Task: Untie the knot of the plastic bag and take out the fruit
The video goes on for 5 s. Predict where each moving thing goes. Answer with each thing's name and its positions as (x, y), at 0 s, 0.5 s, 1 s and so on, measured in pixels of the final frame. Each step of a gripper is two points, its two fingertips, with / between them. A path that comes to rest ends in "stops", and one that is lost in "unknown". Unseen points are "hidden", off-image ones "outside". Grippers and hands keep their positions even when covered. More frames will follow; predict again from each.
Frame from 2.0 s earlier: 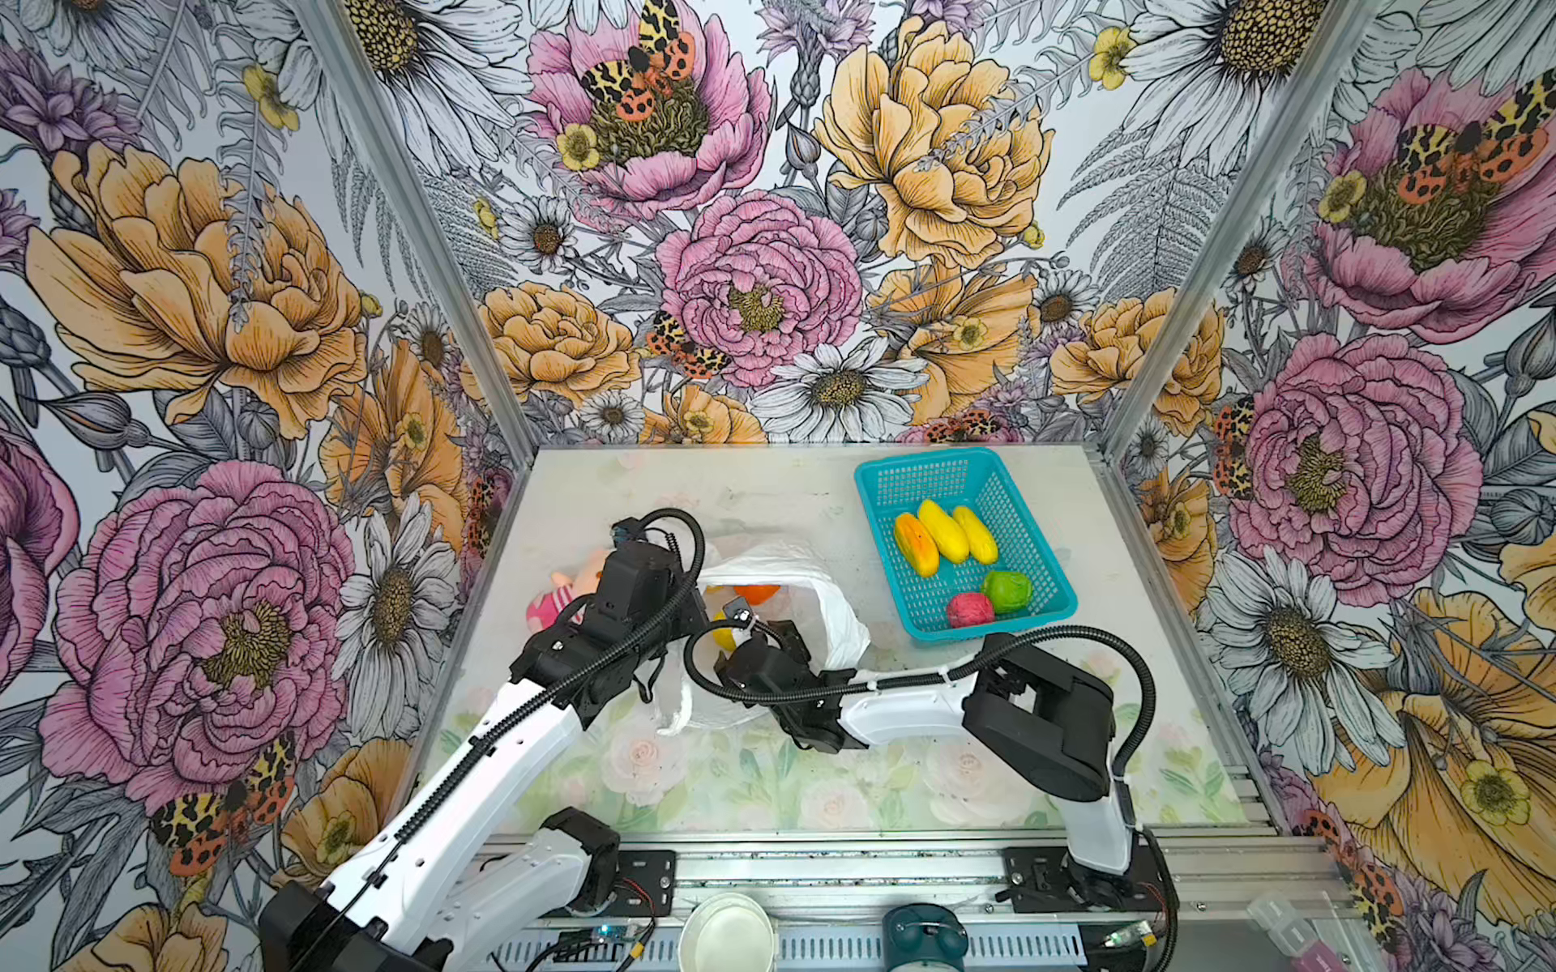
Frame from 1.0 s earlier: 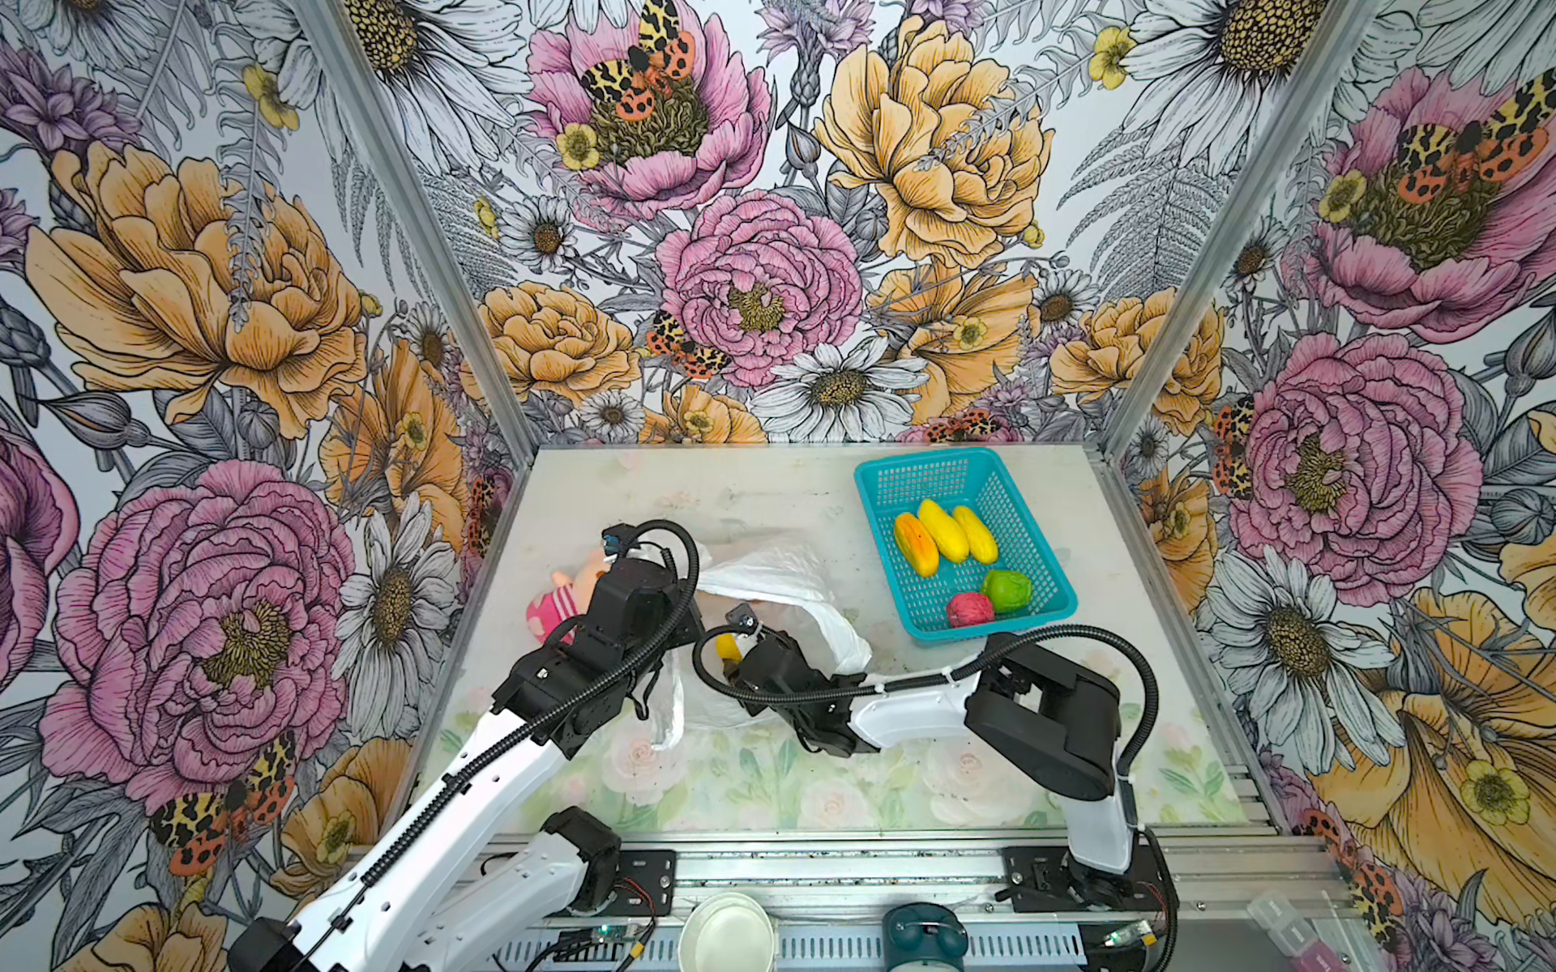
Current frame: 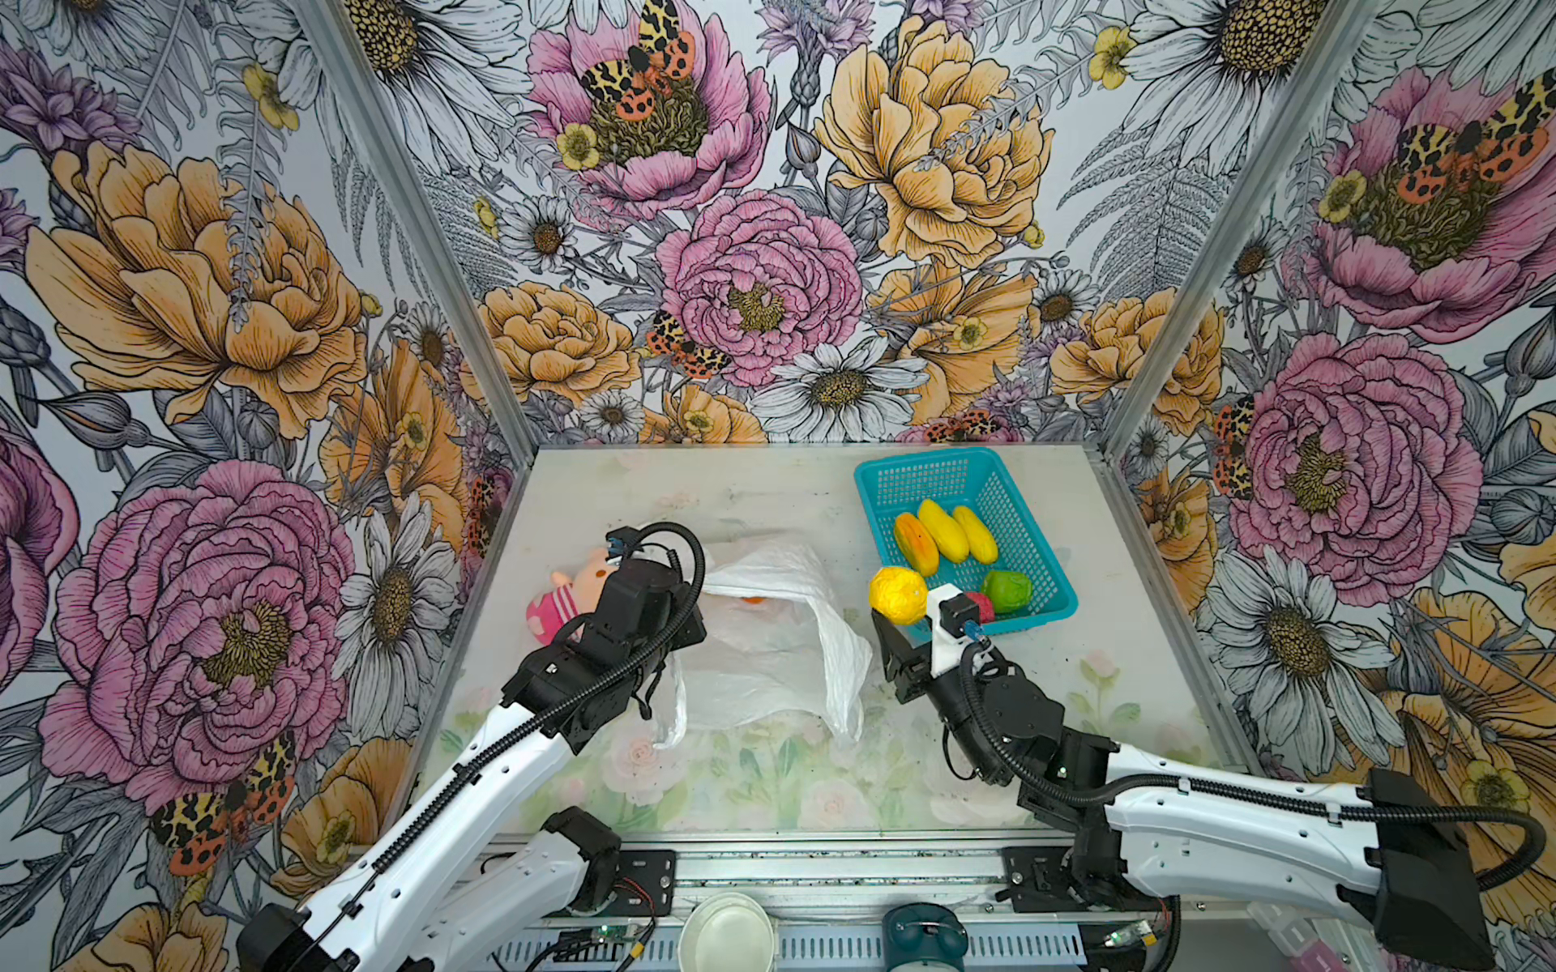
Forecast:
yellow lemon: (897, 595) (948, 571) (936, 566) hidden (934, 586) stops
robot's right gripper: (875, 612)/(914, 596) (929, 581)/(967, 580) (924, 575)/(957, 579) (927, 566)/(964, 573) (939, 563)/(986, 570) (802, 661)/(834, 627) (722, 665)/(746, 639) (721, 642)/(744, 620) (793, 661)/(819, 636) (775, 648)/(793, 630) (763, 617)/(788, 596)

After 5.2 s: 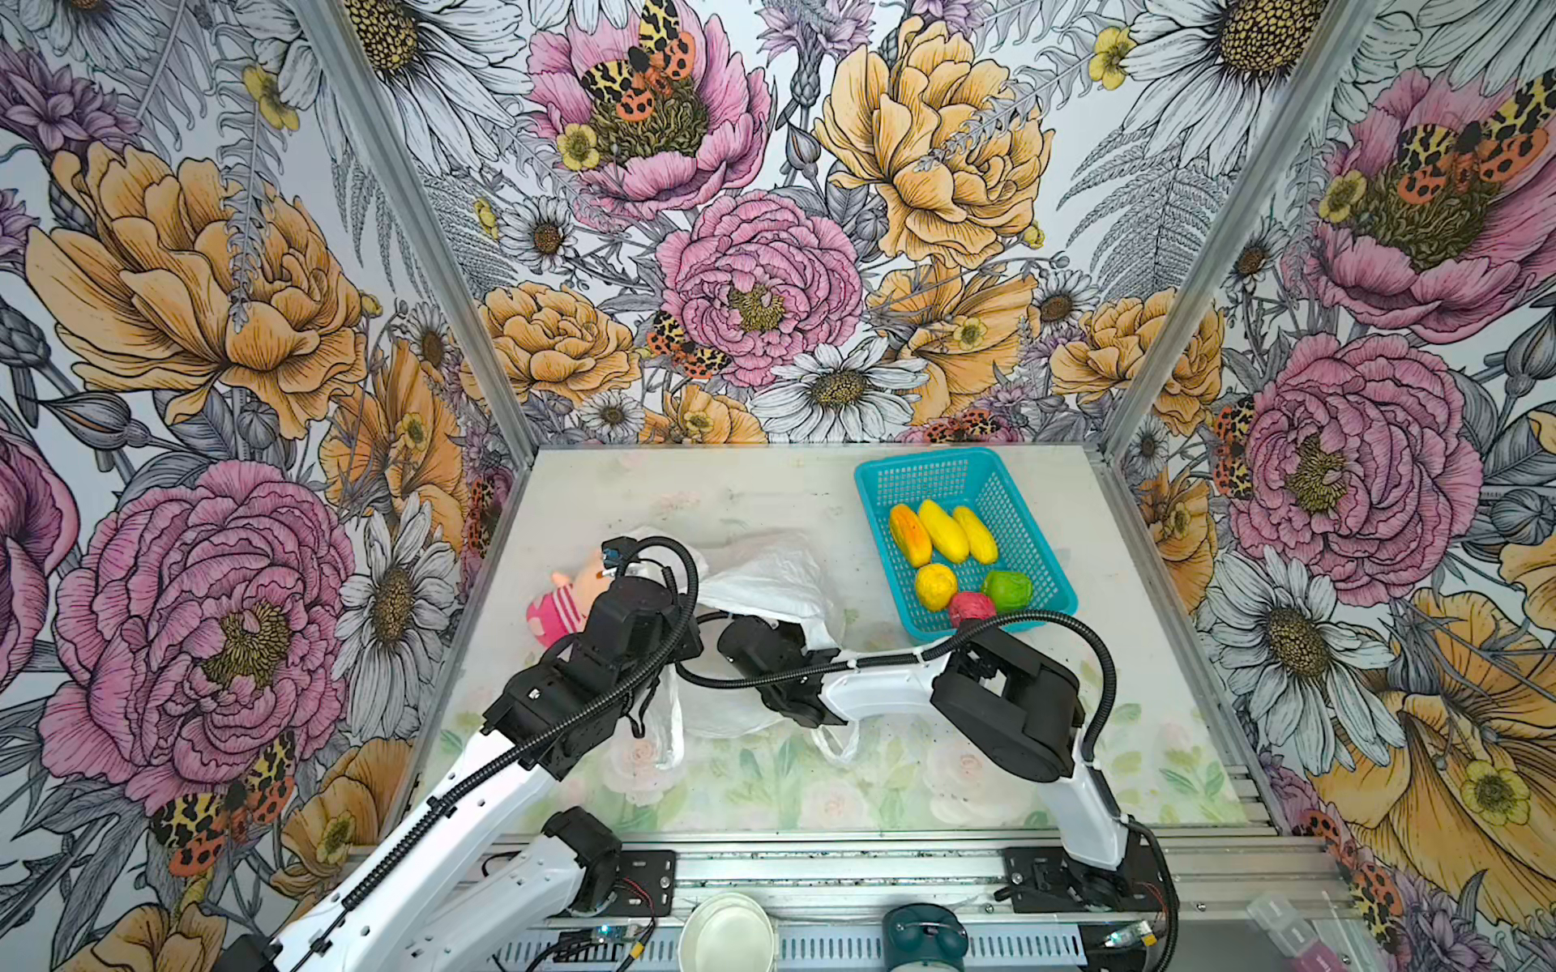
round orange: hidden hidden hidden hidden hidden (749, 629) (835, 611) (888, 596) (911, 584) (935, 572) (931, 576)
robot's right gripper: (760, 613)/(789, 589) (743, 597)/(776, 570) (746, 590)/(778, 565) (750, 589)/(773, 572) (766, 603)/(793, 585) (748, 649)/(774, 623) (800, 640)/(831, 612) (889, 609)/(923, 592) (943, 580)/(975, 585) (919, 576)/(948, 583) (911, 579)/(939, 584)

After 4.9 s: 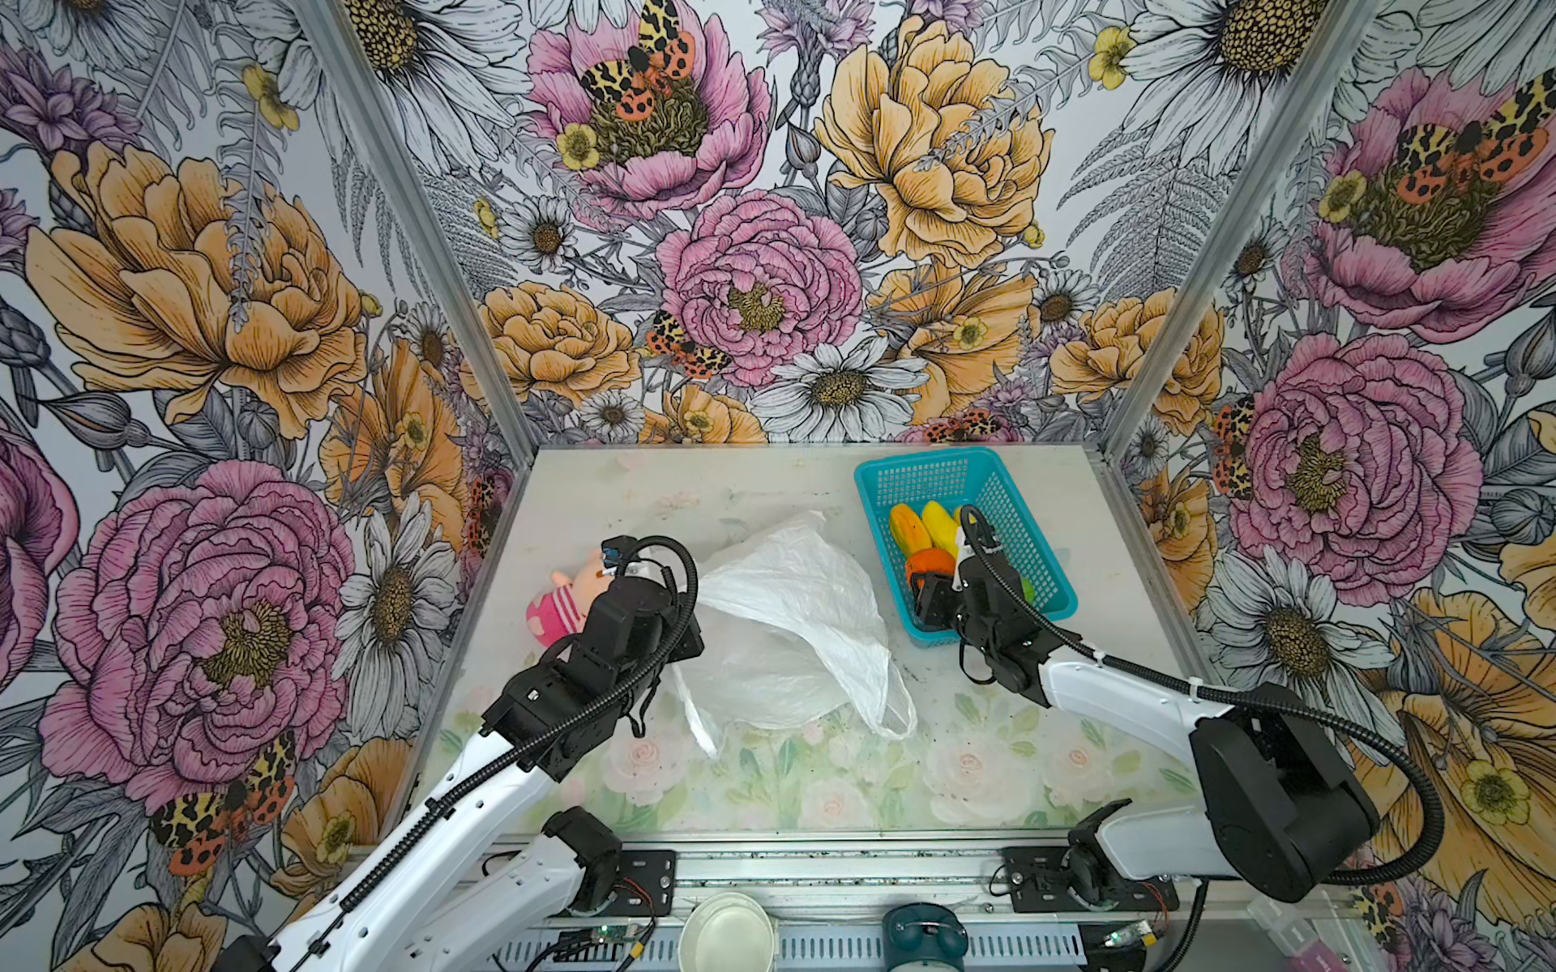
white plastic bag: (783, 625) (783, 625) (783, 625) (783, 625) (783, 625) (778, 625) (772, 625) (772, 622) (765, 617) stops
yellow lemon: (934, 586) (960, 573) stops
round orange: (931, 571) (931, 610) stops
robot's left gripper: (683, 601)/(685, 601) (683, 601)/(685, 601) (683, 601)/(685, 601) (683, 601)/(685, 601) (683, 601)/(685, 601) (681, 601)/(683, 600) (679, 598)/(681, 597) (694, 598)/(696, 597) (716, 599)/(718, 598) (727, 600)/(728, 600) (688, 603)/(689, 603)
robot's right gripper: (912, 579)/(941, 584) (907, 578)/(947, 585) (908, 589)/(944, 588) (803, 705)/(831, 666) (745, 711)/(767, 678) (758, 668)/(779, 646) (776, 644)/(797, 626) (762, 635)/(795, 621) (750, 622)/(796, 613) (747, 612)/(780, 607) (755, 641)/(780, 631)

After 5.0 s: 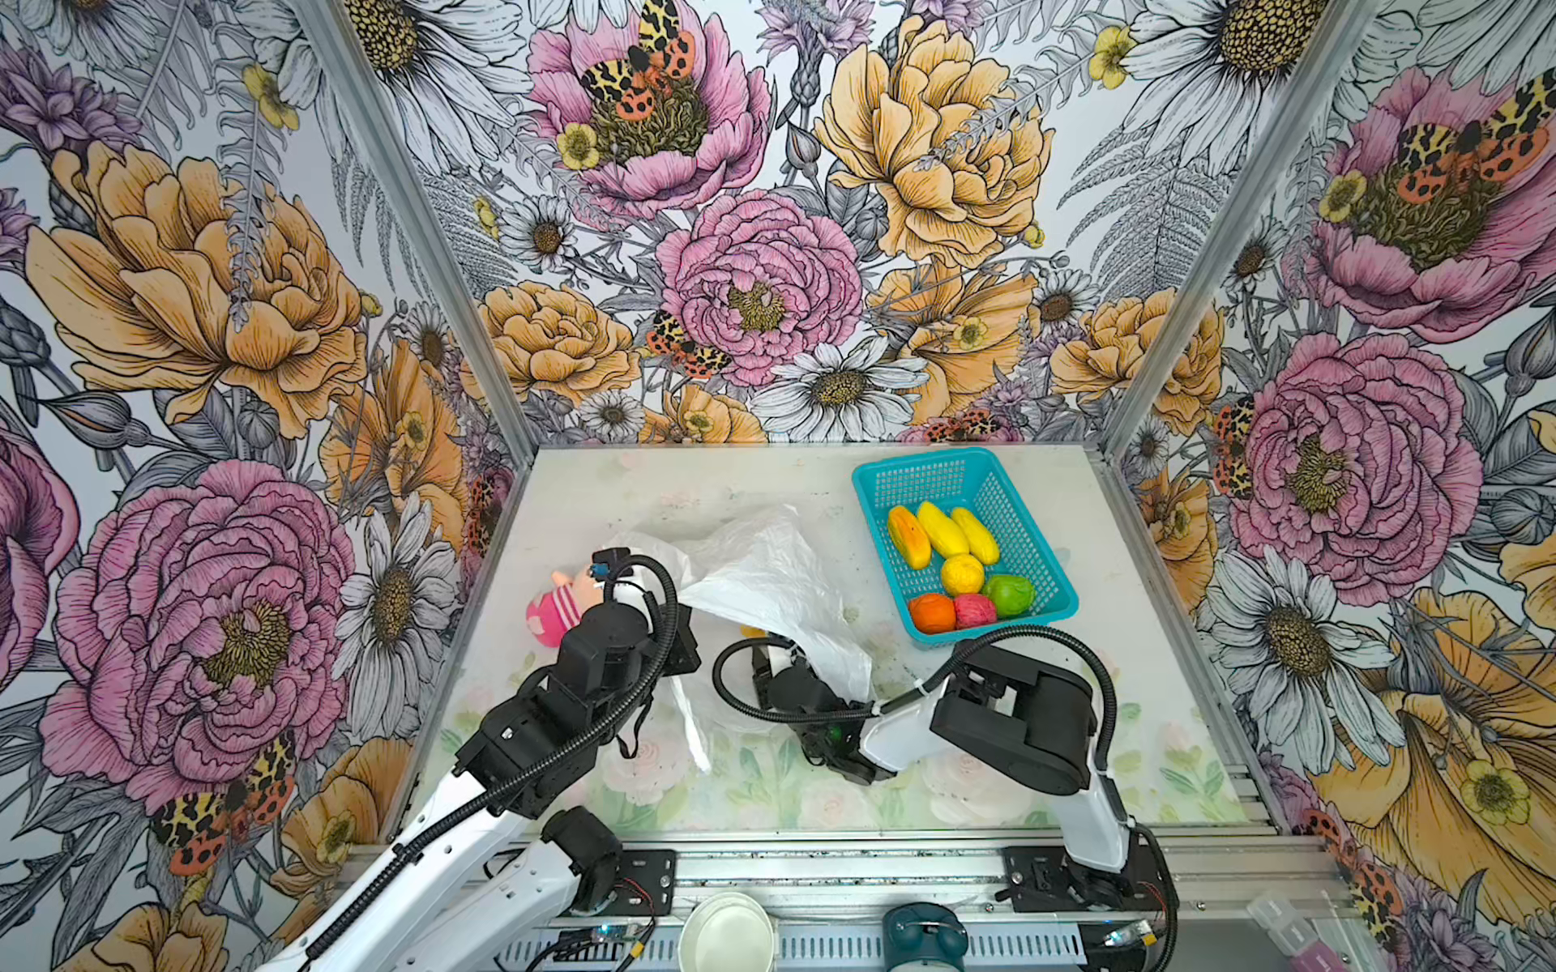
white plastic bag: (756, 617) (758, 615) (757, 611) (776, 602) (794, 579) (797, 573) (797, 572) (796, 565) (788, 556) (771, 547) (771, 547)
yellow-pink peach: (759, 627) (756, 655) (824, 647) (962, 572) (973, 556) (945, 550) (930, 563) (926, 578) stops
robot's left gripper: (688, 603)/(689, 603) (681, 603)/(682, 603) (682, 605)/(684, 604) (750, 617)/(752, 617) (737, 572)/(739, 571) (736, 565)/(737, 565) (736, 569)/(737, 568) (742, 560)/(744, 560) (713, 544)/(759, 527) (638, 520)/(696, 498) (499, 666)/(557, 618)
robot's right gripper: (755, 641)/(780, 631) (751, 678)/(774, 660) (800, 675)/(824, 654) (950, 573)/(978, 574) (958, 574)/(981, 580) (931, 552)/(951, 557) (918, 562)/(954, 569) (928, 540)/(964, 545) (930, 529)/(977, 536) (1001, 510)/(1060, 535) (1111, 588)/(1175, 632)

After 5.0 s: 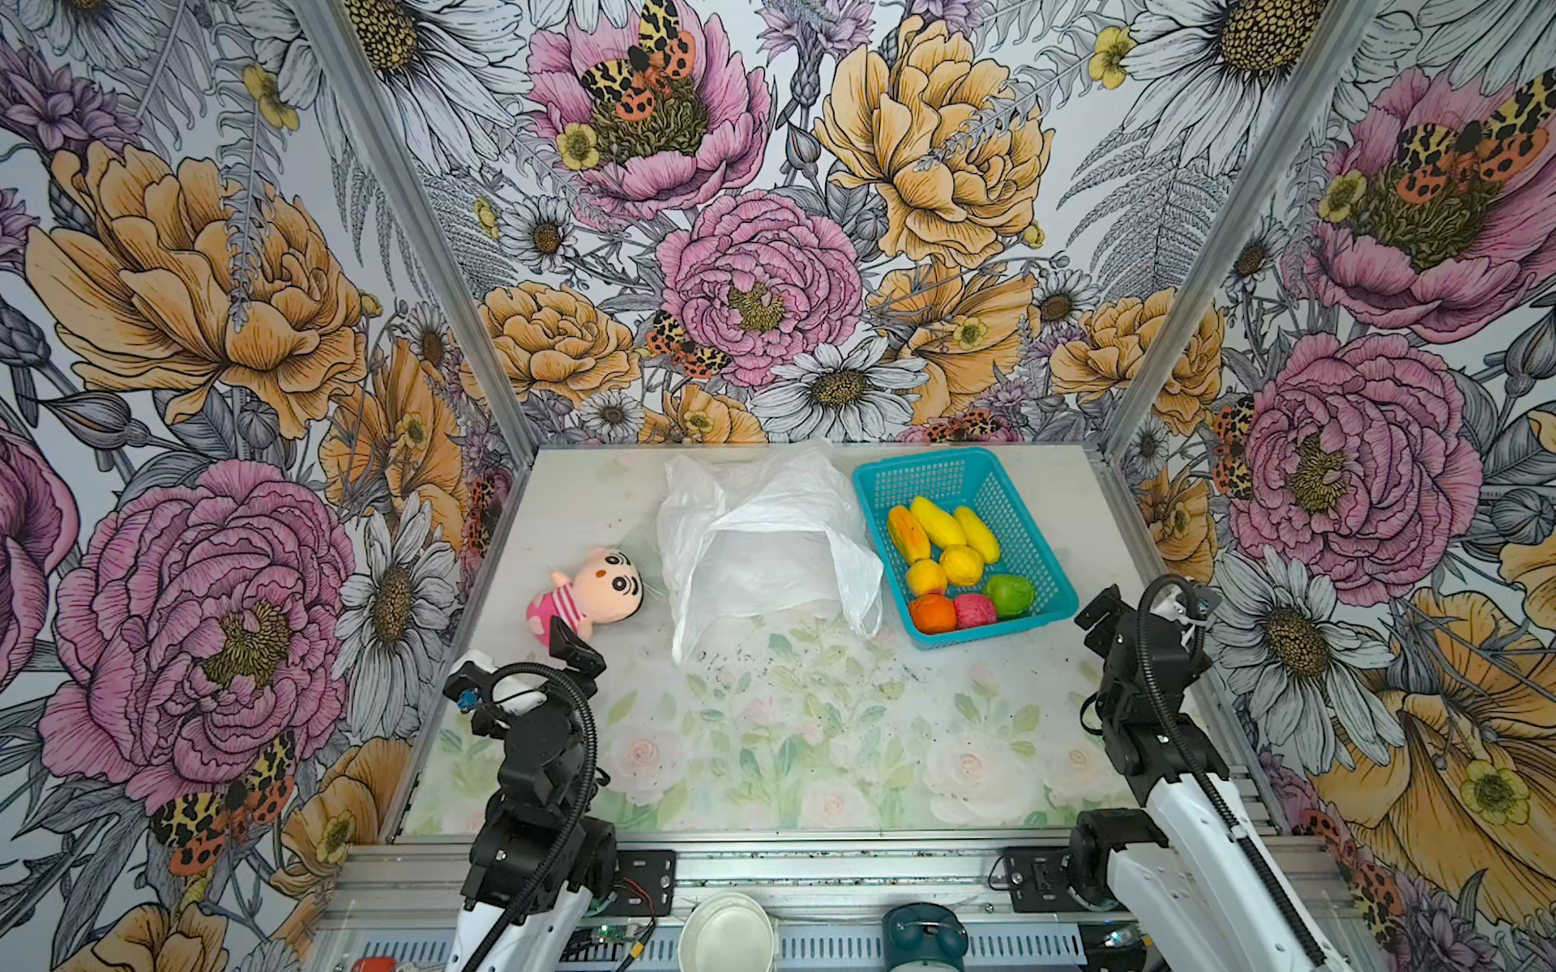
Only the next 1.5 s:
robot's left gripper: (499, 666)/(557, 618) (509, 668)/(571, 625) (520, 638)/(581, 602) (543, 598)/(605, 574)
robot's right gripper: (1111, 588)/(1175, 632) (1081, 613)/(1145, 645) (1060, 570)/(1122, 593) (1051, 564)/(1113, 583)

